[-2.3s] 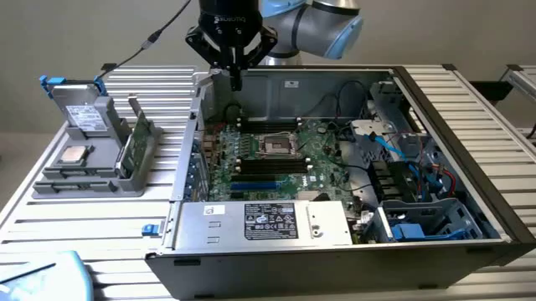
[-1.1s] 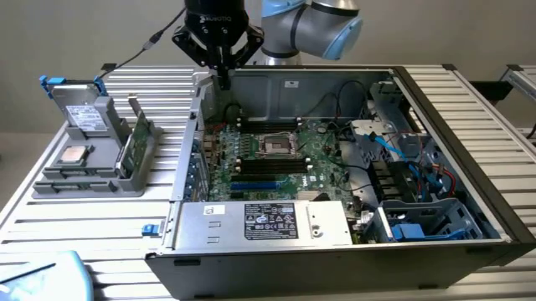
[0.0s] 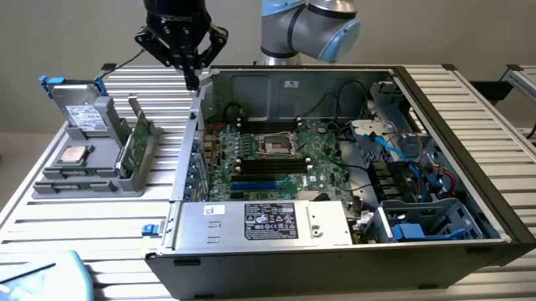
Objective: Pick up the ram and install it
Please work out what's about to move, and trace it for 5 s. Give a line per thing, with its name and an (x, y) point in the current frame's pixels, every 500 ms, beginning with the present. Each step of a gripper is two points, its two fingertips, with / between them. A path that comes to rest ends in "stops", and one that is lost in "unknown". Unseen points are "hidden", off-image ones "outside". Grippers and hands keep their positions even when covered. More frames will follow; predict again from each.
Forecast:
gripper: (195, 86)/(195, 86) (181, 86)/(181, 86) (168, 87)/(167, 87) (154, 87)/(153, 87) (141, 88)/(140, 88) (127, 88)/(126, 88) (113, 88)/(113, 88) (99, 89)/(99, 89) (86, 89)/(85, 89) (72, 89)/(72, 89) (59, 90)/(58, 90)

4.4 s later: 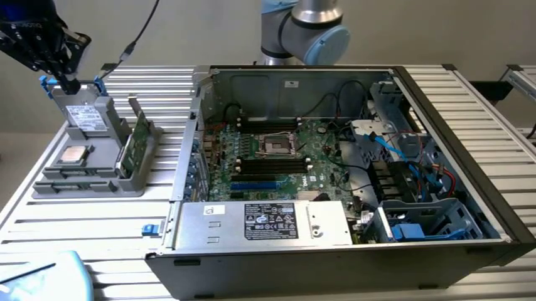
gripper: (75, 89)/(75, 89) (61, 90)/(61, 89) (56, 90)/(56, 90) (56, 90)/(56, 90) (56, 90)/(56, 90) (55, 90)/(55, 90) (54, 90)/(53, 90) stops

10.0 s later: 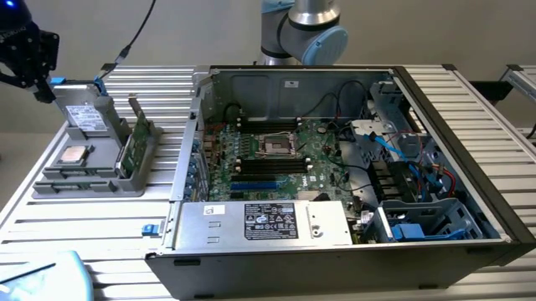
gripper: (47, 98)/(47, 98) (47, 99)/(47, 99) (46, 100)/(46, 100) (46, 100)/(46, 101) (45, 101)/(45, 101) (47, 99)/(43, 104) (49, 95)/(40, 107) (49, 98)/(38, 112) (47, 109)/(36, 124) (45, 119)/(34, 135) (51, 121)/(40, 138)

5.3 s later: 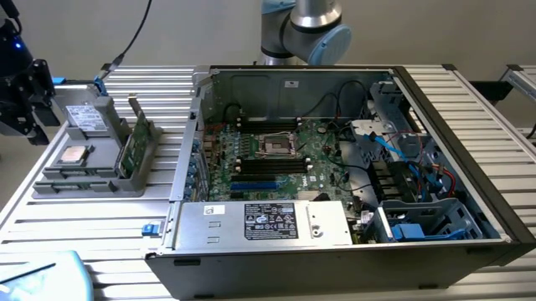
gripper: (52, 125)/(42, 141) (55, 129)/(44, 146) (57, 133)/(47, 150) (59, 137)/(50, 154) (62, 141)/(52, 158) (64, 146)/(55, 162) (66, 150)/(57, 167) (68, 154)/(59, 171) (70, 158)/(61, 175) (73, 162)/(64, 179) (75, 166)/(66, 183)

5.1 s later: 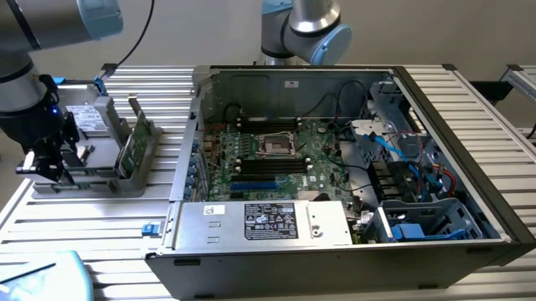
gripper: (75, 166)/(67, 183) (77, 170)/(69, 186) (79, 173)/(71, 189) (81, 175)/(74, 192) (82, 176)/(74, 192) (80, 176)/(73, 193) (82, 179)/(75, 196) stops

